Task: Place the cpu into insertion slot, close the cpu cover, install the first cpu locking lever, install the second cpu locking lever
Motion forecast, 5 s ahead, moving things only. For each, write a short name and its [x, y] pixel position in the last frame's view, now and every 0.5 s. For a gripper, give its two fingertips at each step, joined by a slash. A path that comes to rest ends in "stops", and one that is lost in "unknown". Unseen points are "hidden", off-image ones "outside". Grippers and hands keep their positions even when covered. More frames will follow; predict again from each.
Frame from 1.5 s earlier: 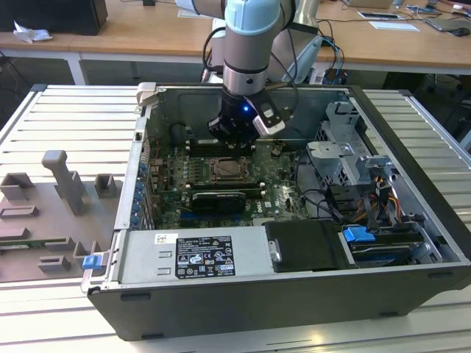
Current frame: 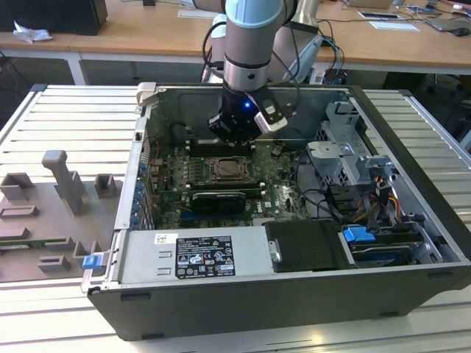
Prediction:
gripper: [237, 154]/[236, 154] [237, 155]/[237, 155] [237, 155]/[237, 155] [238, 147]/[238, 147] [238, 147]/[238, 147] [239, 152]/[239, 152] [239, 155]/[239, 155] [240, 159]/[240, 159] [241, 165]/[240, 165] [240, 169]/[240, 169] [230, 171]/[230, 171]

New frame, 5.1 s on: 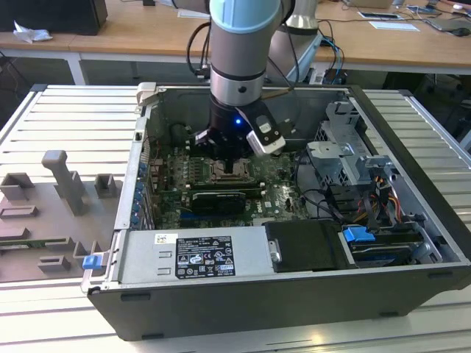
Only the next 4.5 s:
gripper: [229, 172]/[228, 172] [222, 174]/[222, 174] [219, 177]/[218, 178] [218, 180]/[217, 180] [214, 182]/[214, 182] [210, 182]/[210, 182] [210, 182]/[209, 182] [209, 181]/[209, 181] [209, 180]/[209, 180] [209, 176]/[209, 176]

